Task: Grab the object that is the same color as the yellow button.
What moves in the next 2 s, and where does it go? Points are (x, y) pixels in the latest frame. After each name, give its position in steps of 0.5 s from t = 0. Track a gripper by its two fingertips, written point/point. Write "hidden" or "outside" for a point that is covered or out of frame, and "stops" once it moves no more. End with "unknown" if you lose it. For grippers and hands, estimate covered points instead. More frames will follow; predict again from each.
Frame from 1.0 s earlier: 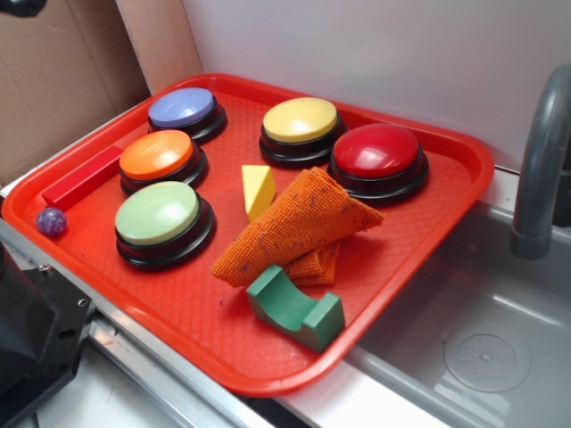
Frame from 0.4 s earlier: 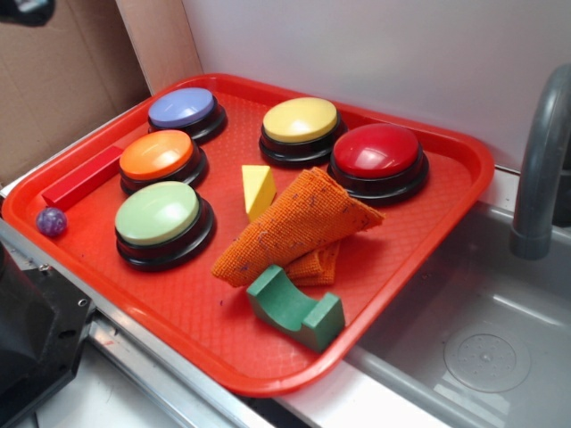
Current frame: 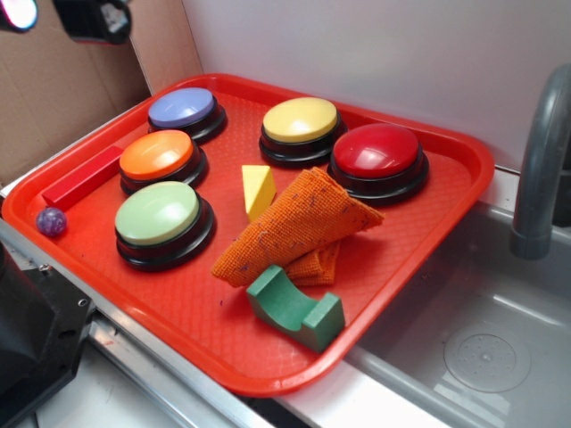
robot's right gripper: (22, 18)/(98, 27) (129, 73)/(204, 79) (196, 120)/(265, 123) (224, 160)/(288, 166) (239, 177)/(298, 184)

